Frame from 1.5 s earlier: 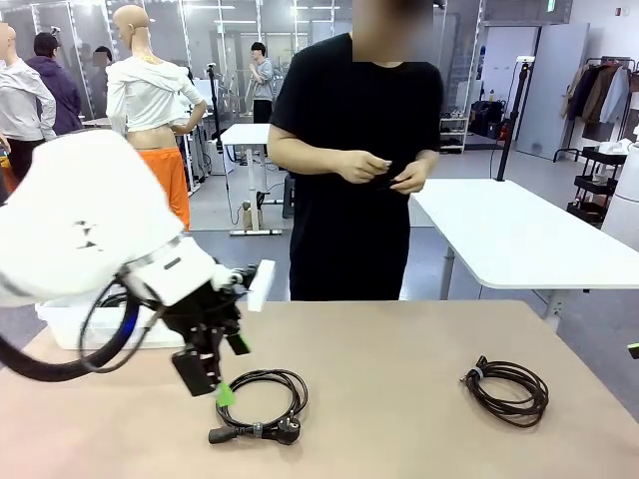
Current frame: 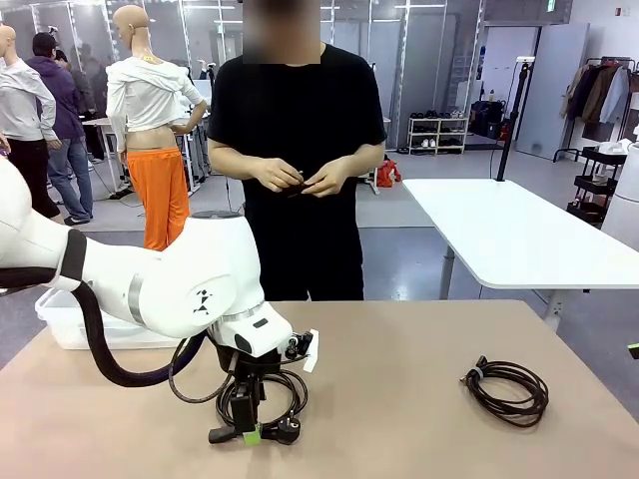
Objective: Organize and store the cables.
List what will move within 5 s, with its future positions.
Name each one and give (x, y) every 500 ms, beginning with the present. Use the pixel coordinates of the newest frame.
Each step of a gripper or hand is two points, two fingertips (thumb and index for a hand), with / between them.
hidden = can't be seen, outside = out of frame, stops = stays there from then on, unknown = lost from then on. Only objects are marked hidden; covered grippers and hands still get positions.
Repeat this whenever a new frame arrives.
black power cord with plug: (260, 408) (260, 409) (260, 409) (245, 389) (220, 354) (208, 343) (199, 337) (180, 314) (152, 282) (133, 285) (127, 301)
coiled black cable with grey tie: (297, 187) (314, 190) (332, 194) (337, 194) (333, 190) (331, 181) (329, 169) (327, 162) (325, 160) stops
hand on the left: (302, 175)/(303, 181) (318, 180)/(319, 186) (335, 186)/(336, 191) (338, 187)/(340, 192) (333, 184)/(335, 190) (331, 175)/(332, 180) (329, 163)/(330, 168) (326, 156)/(327, 160) (324, 153)/(324, 157) stops
hand on the right: (305, 183)/(303, 192) (323, 186)/(320, 195) (341, 189)/(338, 199) (345, 189)/(342, 199) (340, 187)/(336, 196) (336, 177)/(333, 186) (334, 166)/(331, 175) (331, 158)/(329, 166) (328, 156)/(329, 163) stops
robot's left gripper: (253, 440)/(261, 400) (258, 453)/(264, 418) (258, 448)/(262, 426) (258, 435)/(260, 428) (219, 367)/(221, 360) (184, 338)/(187, 331) (187, 343)/(190, 336) (180, 314)/(182, 308) (151, 282)/(152, 276) (129, 289)/(130, 284) (121, 308)/(122, 303)

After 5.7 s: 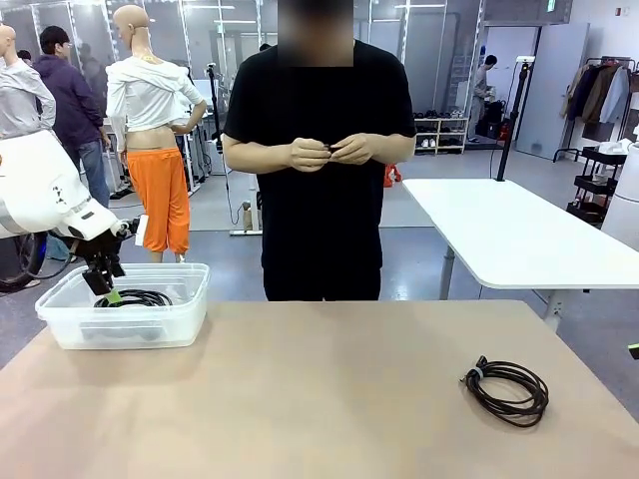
coiled black cable with grey tie: (327, 155) (330, 154) (331, 155) (335, 161) (353, 184) (383, 217) (383, 267) (356, 332) (360, 362) stops
hand on the left: (327, 147)/(329, 150) (330, 147)/(330, 149) (331, 149)/(332, 152) (335, 155)/(337, 157) (353, 177)/(355, 186) (378, 207)/(377, 219) (370, 249)/(368, 261) (337, 312)/(331, 328) (336, 329)/(328, 341) (325, 288)/(320, 295) (289, 297)/(283, 307)
hand on the right: (332, 147)/(332, 156) (334, 147)/(332, 155) (334, 148)/(334, 156) (339, 155)/(339, 162) (362, 177)/(361, 184) (398, 210)/(402, 216) (414, 252)/(421, 258) (404, 278)/(405, 287) (399, 273)/(401, 282) (397, 286)/(400, 293) (404, 289)/(406, 295)
robot's left gripper: (115, 299)/(121, 277) (115, 294)/(120, 268) (115, 294)/(120, 268) (115, 294)/(120, 268) (115, 294)/(120, 267) (61, 281)/(69, 254) outside/(6, 285) outside/(4, 314) stops

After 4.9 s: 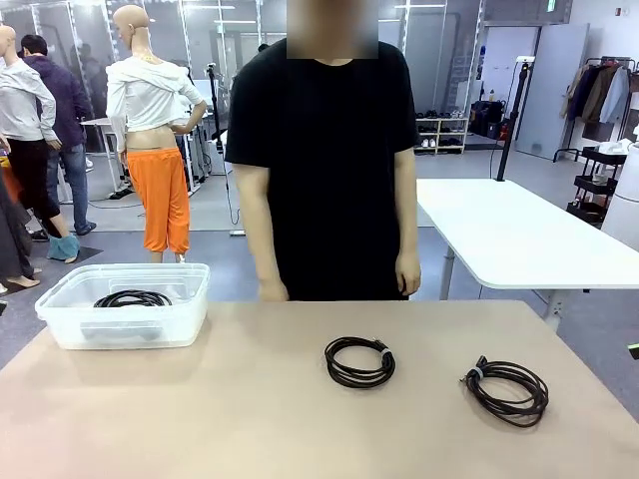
hand on the left: (287, 300)/(280, 311) (301, 282)/(298, 290) (282, 277)/(278, 285) (237, 281)/(231, 289) (219, 284)/(215, 292) (228, 287)/(226, 296) (239, 288)/(236, 296) stops
hand on the right: (401, 288)/(404, 294) (412, 290)/(414, 298) (399, 294)/(402, 301) (350, 294)/(354, 301) (324, 293)/(329, 300) (329, 292)/(332, 300) (339, 290)/(342, 298) stops
robot's right gripper: (634, 357)/outside (526, 315)/(537, 348) (443, 299)/(439, 321) (426, 299)/(416, 319) (418, 305)/(391, 318) (413, 316)/(383, 328) (412, 316)/(382, 329) (404, 335)/(372, 347) (407, 347)/(372, 356) (402, 352)/(376, 359) (392, 359)/(382, 361)

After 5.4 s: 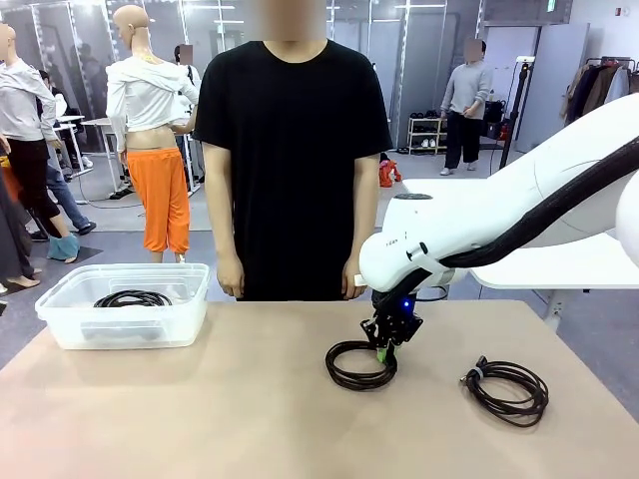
coiled black cable with grey tie: (361, 365) (336, 342) (330, 348) (301, 345) (243, 375) (221, 394) (213, 403) stops
robot's right gripper: (390, 357)/(381, 359) (368, 340)/(359, 340) (365, 344)/(355, 344) (335, 343)/(325, 342) (276, 370)/(266, 371) (253, 390)/(242, 390) (254, 384)/(238, 385) (289, 350)/(252, 353) (358, 323)/(318, 330) (440, 328)/(411, 339) (493, 330)/(480, 345)

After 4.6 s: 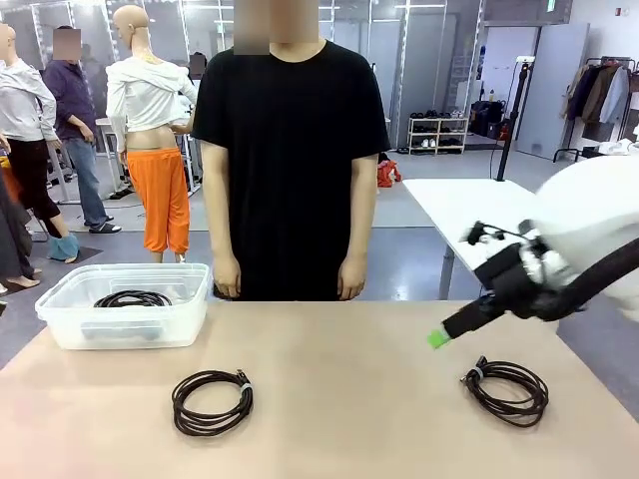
robot's left gripper: outside/(2, 310) (8, 338)/(16, 310) (97, 316)/(89, 297) (182, 329)/(163, 311) (209, 335)/(187, 317) (205, 333)/(183, 314) (216, 341)/(190, 325) (226, 351)/(184, 339) (261, 359)/(211, 365) (272, 371)/(225, 378) (270, 385)/(224, 392)
robot's right gripper: (455, 330)/(429, 340) (502, 328)/(491, 343) (529, 332)/(523, 348) (548, 338)/(539, 354) stops

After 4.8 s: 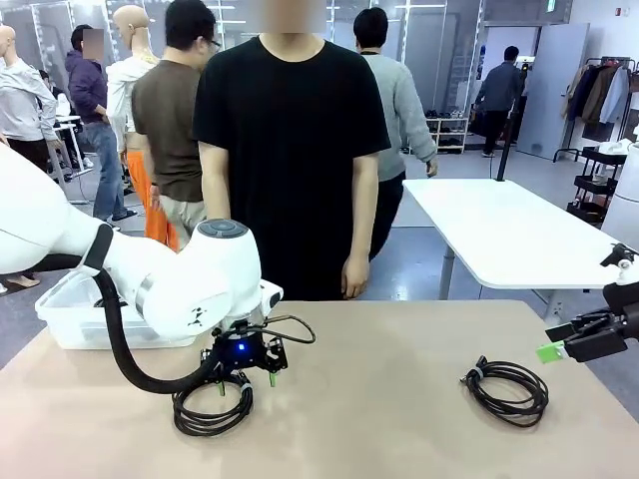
coiled black cable with grey tie: (213, 403) (213, 402) (213, 400) (213, 399) (202, 377) (191, 355) (180, 332) (142, 291) (109, 271) (114, 287) (123, 292)
robot's left gripper: (271, 383)/(225, 390) (268, 387)/(229, 394) (259, 390)/(238, 393) (252, 384)/(243, 385) (233, 320)/(225, 320) (225, 314)/(216, 314) (223, 314)/(214, 313) (177, 269)/(169, 269) (144, 255)/(136, 255) (146, 278)/(139, 278) (151, 288)/(138, 287)

